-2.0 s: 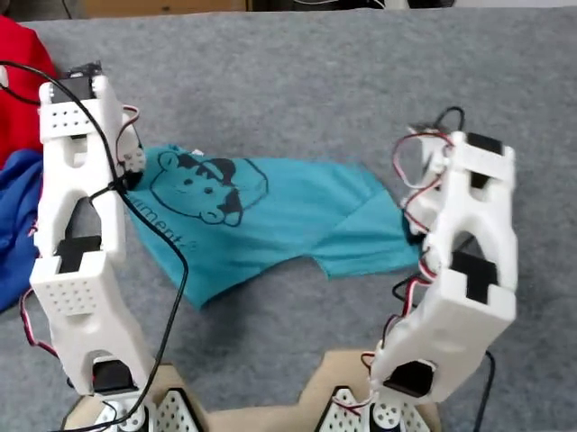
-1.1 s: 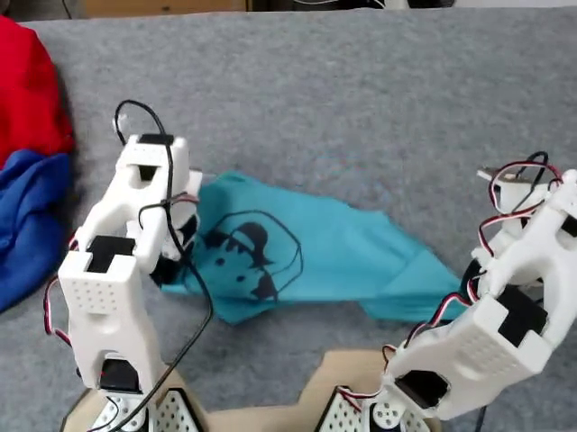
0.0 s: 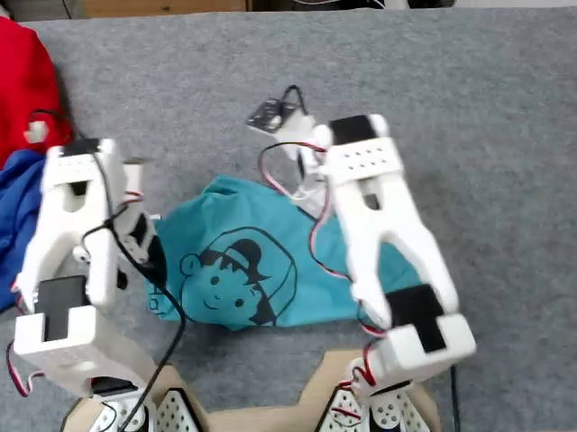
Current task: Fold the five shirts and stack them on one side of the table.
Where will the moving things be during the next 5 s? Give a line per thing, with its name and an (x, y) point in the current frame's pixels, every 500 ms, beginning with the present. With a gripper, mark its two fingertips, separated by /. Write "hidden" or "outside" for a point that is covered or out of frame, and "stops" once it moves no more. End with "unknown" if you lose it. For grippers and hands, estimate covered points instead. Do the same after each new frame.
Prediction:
teal printed T-shirt: (290, 260) (290, 260) (290, 255) (314, 243) (311, 245) (311, 248) (311, 248) (311, 249) (311, 250) (309, 252) (307, 255)
left gripper: (163, 286)/(121, 289) (155, 282)/(114, 291) (156, 285)/(115, 293) (156, 285)/(115, 293) (175, 239)/(133, 246) (213, 182)/(180, 191) (223, 185)/(193, 193) (228, 186)/(205, 193) (218, 190)/(211, 192) (197, 203)/(191, 204) (176, 215)/(170, 217)
right gripper: (317, 227)/(347, 218) (298, 214)/(323, 207) (317, 200)/(323, 198) (407, 205)/(412, 206) (410, 247)/(416, 248) (413, 266)/(418, 268) (413, 266)/(418, 268) (413, 266)/(418, 268) (409, 267)/(415, 269) (392, 272)/(400, 273) (374, 276)/(385, 277)

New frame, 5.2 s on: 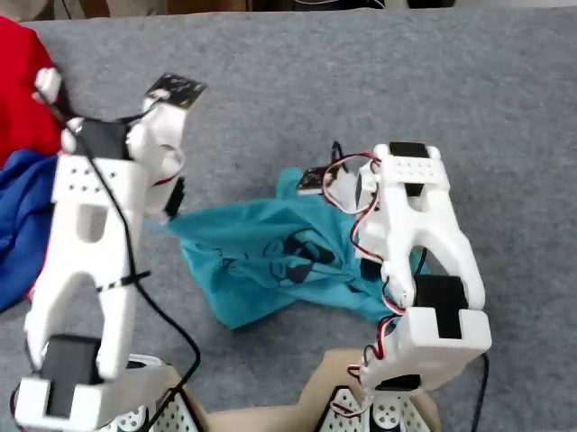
teal printed T-shirt: (307, 256) (303, 260) (301, 261) (299, 262) (297, 263) (293, 260) (285, 251) (277, 241) (280, 259) stops
left gripper: (168, 220)/(162, 222) (146, 225)/(141, 225) (134, 226)/(129, 226) (129, 226)/(123, 226) (124, 226)/(118, 227) (120, 225)/(114, 226) (116, 222)/(110, 223) (112, 218)/(105, 221) stops
right gripper: (367, 278)/(379, 279) (377, 256)/(401, 253) (330, 213)/(359, 205) (305, 208)/(331, 200) (290, 213)/(310, 207) (284, 207)/(300, 202) (292, 185)/(305, 181) (300, 162)/(311, 159) (268, 222)/(286, 215) (269, 214)/(296, 205) (270, 196)/(297, 189)

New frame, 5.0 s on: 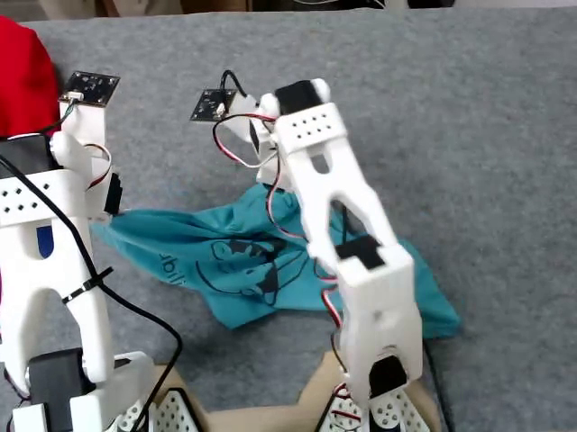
teal printed T-shirt: (281, 259) (281, 259) (282, 257) (288, 262) (295, 269) (296, 277) (296, 280) stops
left gripper: (111, 218)/(105, 220) (111, 218)/(105, 220) (115, 216)/(108, 219) (129, 220)/(122, 223) (145, 225)/(139, 228) (150, 249)/(144, 250) (151, 283)/(145, 283) (152, 293)/(146, 292) stops
right gripper: (270, 196)/(297, 189) (276, 202)/(293, 196) (289, 187)/(298, 185) (320, 206)/(327, 206) (355, 232)/(362, 234) (365, 286)/(371, 289) (364, 315)/(371, 318) (377, 283)/(395, 283) (389, 270)/(417, 268) (408, 223)/(437, 223) (396, 231)/(426, 232)

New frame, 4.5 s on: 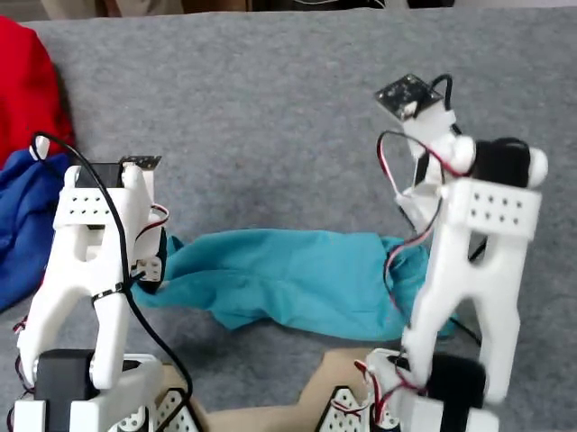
teal printed T-shirt: (299, 282) (299, 282) (299, 282) (299, 283) (299, 283) (299, 283) (299, 283) (302, 276) (310, 259) (311, 222) (316, 190)
left gripper: (152, 293)/(146, 292) (152, 293)/(146, 292) (152, 293)/(146, 292) (152, 293)/(146, 292) (152, 293)/(146, 292) (152, 293)/(146, 292) (152, 293)/(146, 292) (151, 288)/(145, 287) (148, 276)/(142, 275) (125, 192)/(119, 195) (90, 116)/(85, 122)
right gripper: (408, 223)/(437, 223) (396, 231)/(426, 232) (385, 239)/(414, 240) (374, 247)/(402, 248) (366, 241)/(394, 242) (363, 248)/(384, 249) (363, 255)/(375, 256) (371, 237)/(377, 238) (390, 187)/(396, 188) (443, 140)/(450, 141) (480, 112)/(487, 112)

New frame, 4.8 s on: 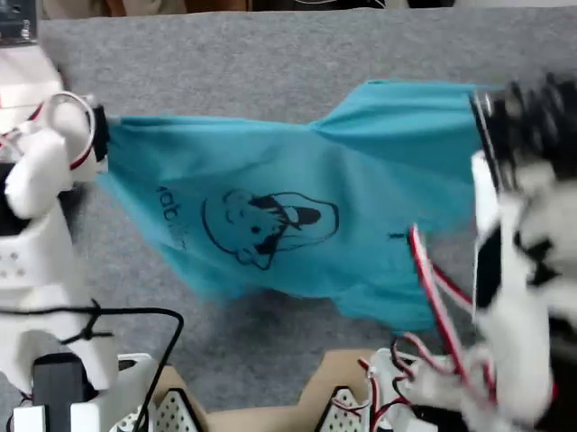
teal printed T-shirt: (311, 196) (322, 180) (334, 164) (253, 222) (227, 249) (231, 254) (231, 255) (232, 255) (241, 251) (243, 255) (240, 265)
left gripper: (107, 131)/(103, 137) (64, 94)/(58, 100) (20, 58)/(14, 63) (91, 110)/(84, 116) (125, 154)/(119, 159) (127, 185)/(120, 189) (128, 201)/(121, 204) (131, 211)/(124, 215) (145, 235)/(138, 237) (137, 250)/(130, 251) (111, 258)/(104, 259)
right gripper: (480, 112)/(487, 112) outside outside (469, 58)/(491, 58) (389, 104)/(415, 100) (272, 167)/(300, 158) (254, 202)/(278, 192) (275, 203)/(286, 199) (309, 206)/(315, 203) (333, 234)/(339, 232) (350, 276)/(356, 276)

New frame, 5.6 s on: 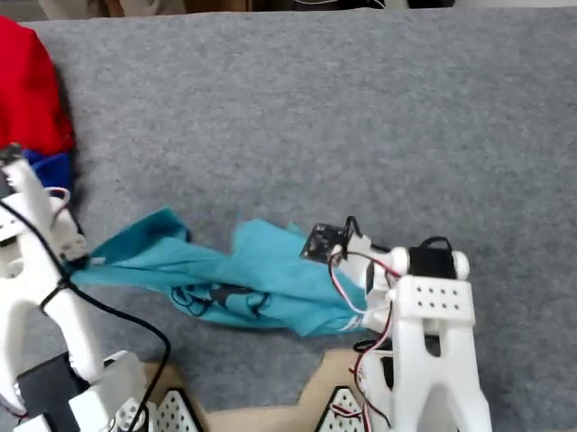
teal printed T-shirt: (236, 277) (229, 279) (221, 280) (216, 281) (216, 281) (216, 281) (216, 281) (216, 281) (225, 276) (240, 232) (252, 200)
left gripper: (79, 266)/(74, 269) (74, 262)/(68, 264) (68, 257)/(62, 259) (66, 256)/(60, 258) (72, 264)/(66, 266) (75, 267)/(70, 270) (75, 266)/(69, 269) (75, 266)/(69, 269) (75, 266)/(69, 269) (89, 199)/(83, 205) (91, 169)/(85, 175)
right gripper: (370, 328)/(376, 328) (344, 305)/(358, 302) (319, 283)/(340, 275) (293, 256)/(319, 246) (282, 242)/(308, 232) (276, 251)/(300, 240) (273, 257)/(288, 249) (276, 256)/(283, 252) (297, 221)/(306, 217) (316, 138)/(324, 135) (354, 70)/(362, 68)

